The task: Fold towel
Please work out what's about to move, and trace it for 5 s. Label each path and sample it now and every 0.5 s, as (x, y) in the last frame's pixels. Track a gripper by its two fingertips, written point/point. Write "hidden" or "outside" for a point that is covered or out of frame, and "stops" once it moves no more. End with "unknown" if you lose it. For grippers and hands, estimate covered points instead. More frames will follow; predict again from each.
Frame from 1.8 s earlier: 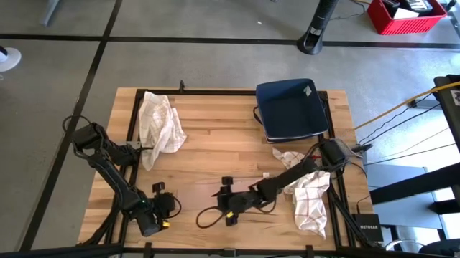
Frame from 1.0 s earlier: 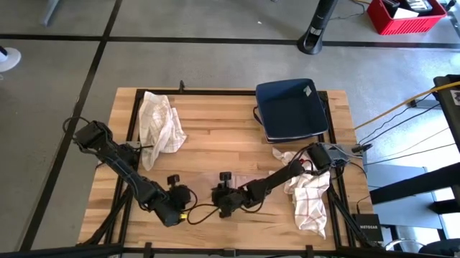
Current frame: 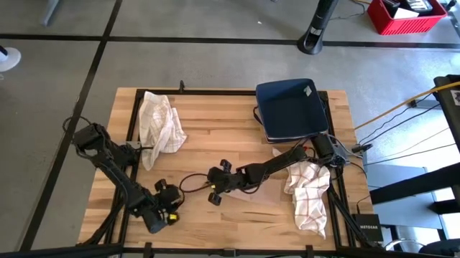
pink towel: (232, 188) (231, 186) (229, 186) (231, 189) (231, 195) (227, 199) (225, 199) (223, 200) (220, 200) (218, 199) (215, 198)
robot's left gripper: (181, 197)/(183, 202) (184, 179)/(187, 183) (180, 169)/(183, 173) (186, 171)/(189, 176) (187, 184)/(189, 190) (176, 191)/(178, 196) (185, 197)/(186, 203) (169, 188)/(170, 193) (171, 188)/(173, 193) (170, 186)/(173, 194) (171, 190)/(174, 199)
robot's right gripper: (206, 182)/(206, 182) (205, 185)/(205, 185) (205, 188)/(205, 188) (206, 193)/(206, 193) (209, 201)/(209, 201) (210, 210)/(210, 204) (231, 203)/(230, 190) (236, 207)/(236, 196) (228, 208)/(228, 197) (226, 205)/(227, 194) (225, 205)/(227, 194)

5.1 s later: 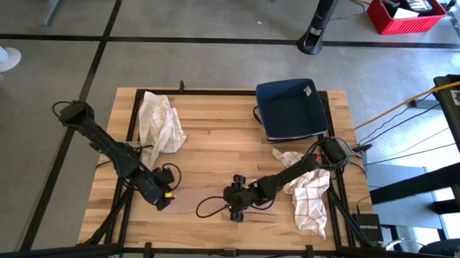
robot's left gripper: (171, 191)/(173, 200) (170, 194)/(172, 203) (173, 193)/(175, 200) (171, 205)/(171, 208) (168, 206)/(168, 213) (168, 196)/(169, 202) (167, 191)/(168, 197) (167, 189)/(168, 195) (169, 193)/(169, 200) (170, 202)/(170, 208) (172, 205)/(172, 210)

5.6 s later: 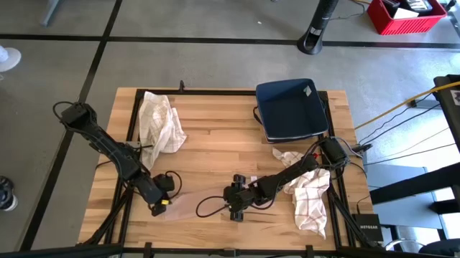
pink towel: (213, 200) (213, 197) (213, 195) (212, 192) (214, 192) (217, 193) (218, 193) (218, 193) (218, 192) (218, 191) (212, 189)
robot's left gripper: (170, 203)/(170, 203) (167, 182)/(167, 182) (168, 179)/(169, 181) (166, 179)/(168, 185) (178, 179)/(180, 185) (182, 178)/(184, 185) (188, 181)/(189, 188) (189, 182)/(190, 189) (189, 182)/(190, 189) (195, 186)/(195, 193) (199, 182)/(199, 189)
robot's right gripper: (225, 205)/(227, 194) (225, 205)/(227, 194) (225, 201)/(226, 190) (227, 200)/(229, 188) (228, 202)/(229, 190) (248, 201)/(252, 191) (261, 204)/(269, 200) (256, 202)/(263, 199) (254, 198)/(257, 196) (256, 192)/(256, 192) (240, 187)/(241, 187)

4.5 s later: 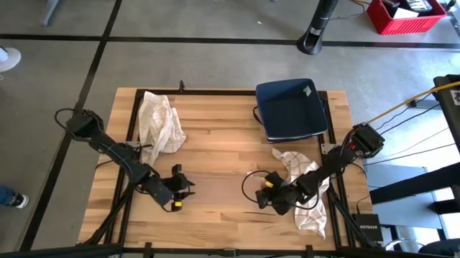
pink towel: (218, 191) (212, 189) (203, 189) (198, 190) (197, 191) (197, 191) (196, 192) (195, 193) (194, 194) (198, 191) (211, 188)
robot's left gripper: (195, 186)/(195, 193) (199, 182)/(199, 189) (201, 185)/(201, 192) (172, 189)/(172, 196) (178, 188)/(179, 195) (179, 189)/(179, 195) (179, 188)/(180, 195) (172, 195)/(172, 201) (178, 187)/(178, 194) (173, 178)/(175, 184) (181, 183)/(183, 190)
robot's right gripper: (256, 192)/(256, 192) (240, 187)/(241, 187) (214, 183)/(214, 183) (210, 183)/(210, 183) (193, 187)/(193, 187) (192, 188)/(193, 188) (192, 190)/(193, 189) (187, 194)/(190, 189) (192, 201)/(194, 194) (202, 194)/(204, 186) (229, 191)/(230, 183)

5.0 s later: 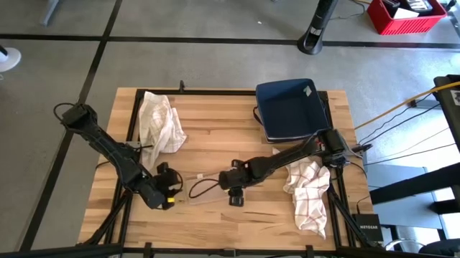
pink towel: (211, 188) (217, 182) (223, 175) (224, 175) (221, 166) (217, 150) (219, 142) (218, 138) (215, 129) (209, 117) (207, 115)
robot's left gripper: (181, 183)/(183, 190) (183, 180)/(184, 187) (181, 183)/(183, 189) (184, 167)/(186, 174) (185, 160)/(187, 167) (185, 163)/(187, 169) (197, 162)/(198, 169) (216, 150)/(216, 157) (211, 135)/(213, 141) (204, 120)/(206, 126) (181, 136)/(184, 141)
robot's right gripper: (229, 191)/(230, 183) (204, 194)/(209, 187) (227, 182)/(224, 174) (223, 174)/(225, 165) (226, 173)/(229, 166) (220, 147)/(219, 139) (225, 153)/(225, 145) (237, 149)/(240, 141) (242, 155)/(245, 147) (241, 155)/(244, 147) (238, 158)/(240, 150)

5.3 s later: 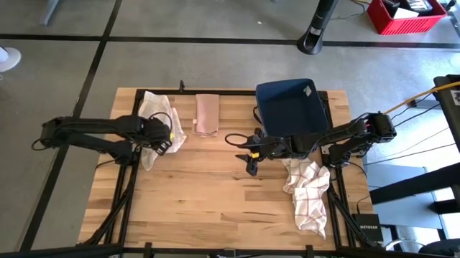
white towel with faint yellow stripes: (160, 129) (160, 130) (167, 142) (179, 173) (187, 183) (188, 181) (193, 180) (195, 183) (200, 185) (210, 185) (219, 185)
robot's left gripper: (152, 137)/(158, 141) (162, 144)/(166, 148) (172, 160)/(172, 160) (181, 191)/(181, 191) (195, 196)/(195, 196) (198, 195)/(198, 196) (207, 170)/(208, 171) (196, 203)/(196, 203) (192, 212)/(191, 212) (191, 211)/(191, 211) (186, 206)/(186, 207)
robot's right gripper: (235, 156)/(237, 148) (236, 158)/(237, 149) (236, 163)/(237, 154) (233, 168)/(234, 159) (221, 192)/(220, 181) (213, 198)/(212, 188) (209, 197)/(209, 187) (209, 192)/(209, 182) (209, 183)/(209, 174) (219, 180)/(219, 178) (245, 204)/(245, 203)

